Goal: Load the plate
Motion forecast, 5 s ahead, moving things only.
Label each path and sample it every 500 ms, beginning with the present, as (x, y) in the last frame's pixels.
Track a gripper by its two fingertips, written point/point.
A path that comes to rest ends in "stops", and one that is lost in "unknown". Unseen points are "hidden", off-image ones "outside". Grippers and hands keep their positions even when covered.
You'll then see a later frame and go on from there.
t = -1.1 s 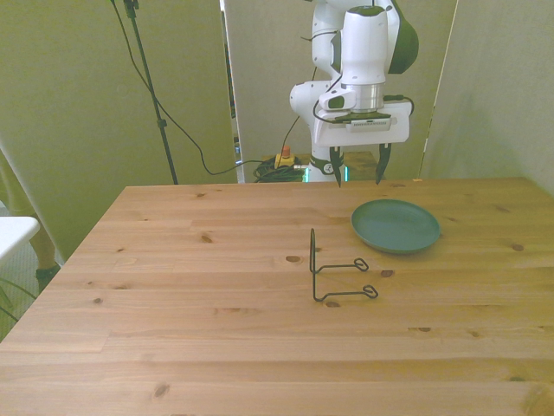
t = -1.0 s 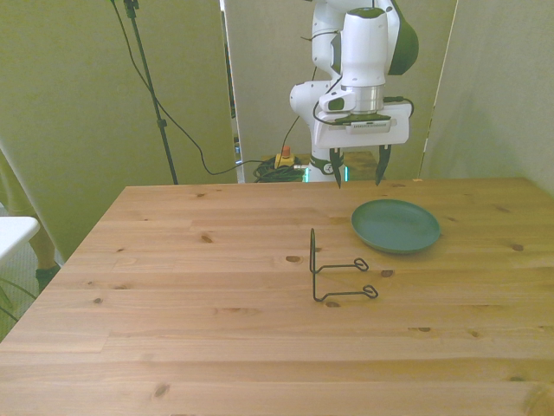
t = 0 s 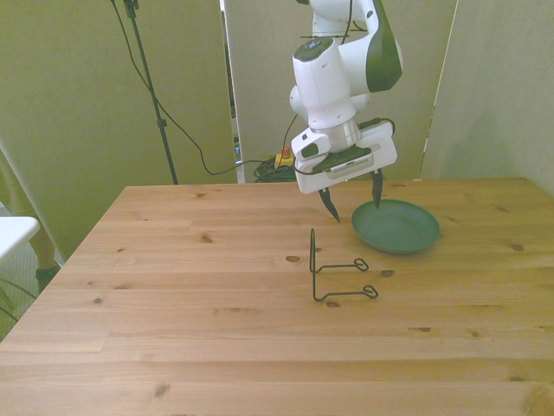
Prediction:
teal green plate: (396, 226) (396, 226) (396, 226) (397, 226) (401, 225) (401, 225) (395, 208) (383, 177) (363, 185) (345, 200) (342, 216)
robot gripper: (339, 222)/(377, 209) (347, 237)/(383, 221) (355, 243)/(388, 225) (361, 242)/(384, 229) (365, 240)/(374, 235) (364, 236)/(368, 232) (356, 204)/(361, 201) (345, 153)/(351, 151) (333, 145)/(339, 144) (321, 152)/(328, 153) (317, 167)/(326, 171)

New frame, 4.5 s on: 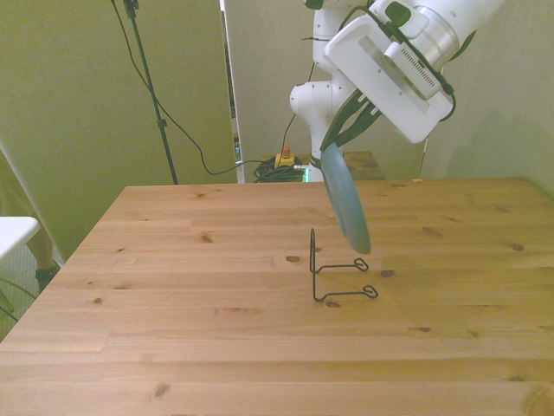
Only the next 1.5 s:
teal green plate: (345, 198) (342, 215) (338, 231) (335, 247)
robot gripper: (321, 151)/(328, 151) (317, 166)/(326, 169) (313, 180)/(323, 187) (309, 195)/(321, 205)

